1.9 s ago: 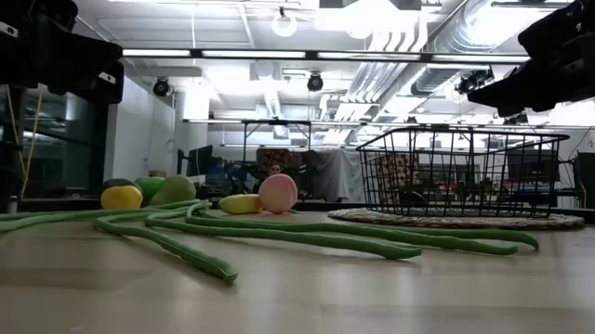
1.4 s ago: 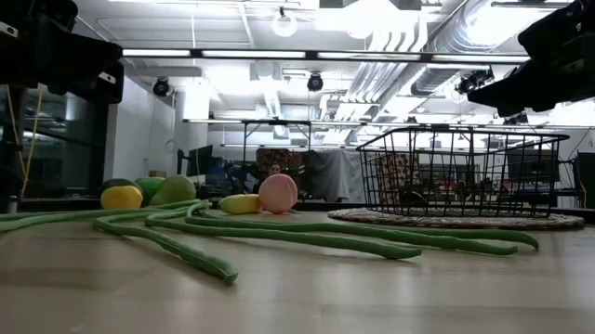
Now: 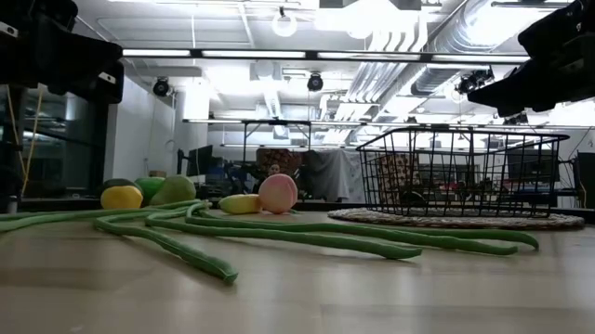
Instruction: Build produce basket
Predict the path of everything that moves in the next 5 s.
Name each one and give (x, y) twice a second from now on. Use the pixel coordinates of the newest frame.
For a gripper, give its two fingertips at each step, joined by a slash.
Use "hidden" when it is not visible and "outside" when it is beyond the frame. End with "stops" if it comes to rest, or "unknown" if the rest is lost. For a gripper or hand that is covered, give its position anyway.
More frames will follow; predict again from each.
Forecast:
robot's left gripper: (118, 52)/(118, 52) (118, 52)/(118, 52) (118, 52)/(118, 52) (121, 10)/(121, 10) (164, 42)/(162, 31) (155, 114)/(164, 98) (148, 156)/(130, 159) (141, 173)/(114, 176) (135, 190)/(109, 193) (136, 198)/(110, 205) (134, 198)/(114, 204)
robot's right gripper: (466, 100)/(466, 100) (466, 100)/(466, 100) (466, 100)/(466, 100) (466, 100)/(466, 100) (469, 109)/(469, 109) stops

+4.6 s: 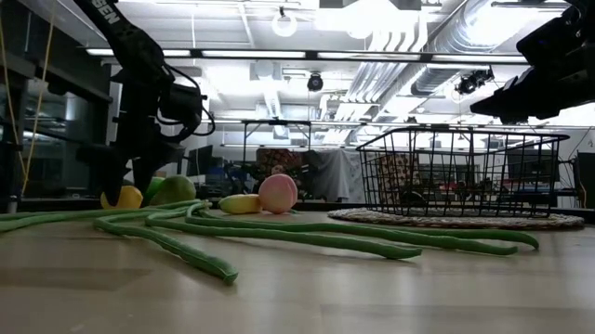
yellow lemon: (122, 199) (133, 190) (164, 159) (233, 63) (251, 13) (254, 15) (255, 13) (255, 14) (267, 16) (287, 15) (299, 12)
robot's left gripper: (137, 198)/(112, 205) (133, 197)/(115, 203) (172, 160)/(166, 163) (242, 47)/(244, 38) (255, 19)/(254, 1) (256, 19)/(255, 0) (256, 18)/outside (256, 17)/outside (266, 22)/(266, 4) (297, 17)/outside (302, 12)/outside
robot's right gripper: (470, 112)/(470, 112) (470, 112)/(470, 112) (470, 112)/(470, 112) (470, 112)/(470, 112) (470, 112)/(470, 112) (468, 113)/(468, 113) (460, 41)/(460, 41) (446, 28)/(445, 35) outside/(376, 31) outside/(317, 24) outside/(309, 24)

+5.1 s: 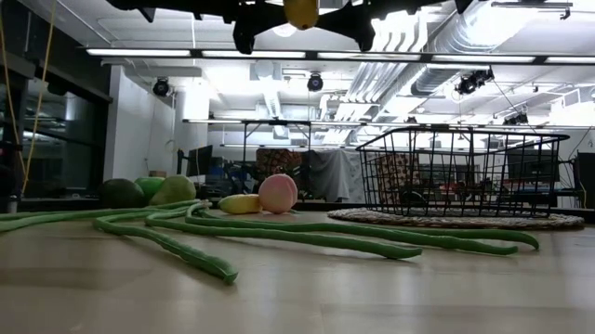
yellow lemon: (301, 11) (331, 15) (360, 19) (389, 35) (421, 102) (464, 170) (468, 193) (467, 194) (469, 199) stops
robot's left gripper: (302, 12)/outside (301, 14)/outside (288, 16)/outside (236, 13)/outside (230, 24)/outside (230, 23)/outside (230, 23)/outside (230, 23)/outside (230, 23)/outside (230, 23)/outside (232, 6)/outside
robot's right gripper: outside/(309, 23) outside/(307, 15) (324, 2)/(325, 18) (401, 18)/(402, 29) (428, 113)/(440, 116) (460, 166)/(474, 164) (463, 190)/(477, 186) (460, 190)/(474, 186) (455, 182)/(479, 177) (406, 71)/(423, 89) outside/(393, 19)

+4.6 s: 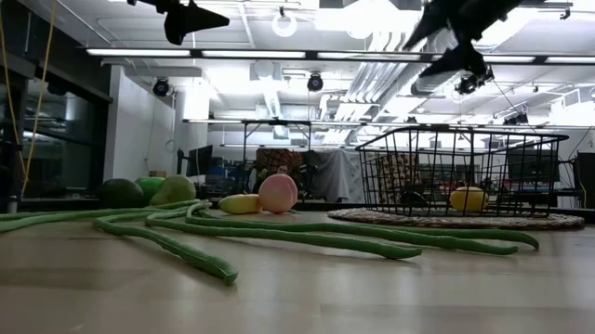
red bell pepper: hidden hidden hidden hidden hidden hidden hidden hidden hidden (461, 15) (424, 51)
robot's left gripper: (230, 23)/outside outside outside stops
robot's right gripper: (402, 51)/(417, 75) outside/(391, 10) outside/(405, 11) outside outside outside outside outside outside outside/(530, 30) (417, 62)/(432, 71)

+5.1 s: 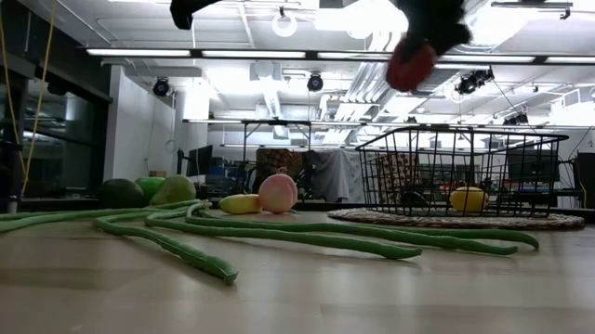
red bell pepper: (411, 64) (328, 8) (320, 0) (322, 0) hidden (388, 74) (438, 154) (444, 183) (447, 189) (443, 190) (437, 191)
robot's left gripper: outside outside outside outside outside (236, 0)/outside (238, 4)/outside (238, 2)/outside outside stops
robot's right gripper: (403, 62)/(416, 71) outside/(320, 5) outside outside outside/(321, 1) (407, 84)/(425, 88) (433, 158)/(457, 158) (433, 180)/(456, 179) (436, 186)/(461, 185) (427, 185)/(455, 185) (421, 181)/(460, 181)

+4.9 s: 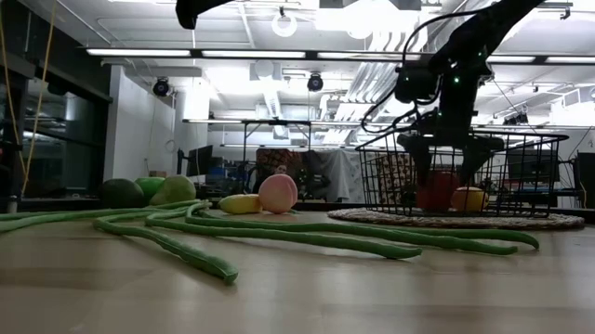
robot's left gripper: outside outside outside outside outside outside (212, 72)/(227, 57) (180, 147)/(204, 145) (165, 160)/(192, 163) (165, 181)/(193, 184) (169, 187)/(196, 191)
robot's right gripper: (422, 185)/(461, 185) (410, 133)/(442, 148) outside/(374, 34) outside/(368, 10) outside/(367, 6) outside outside/(368, 11) outside/(369, 16) outside/(369, 17) stops

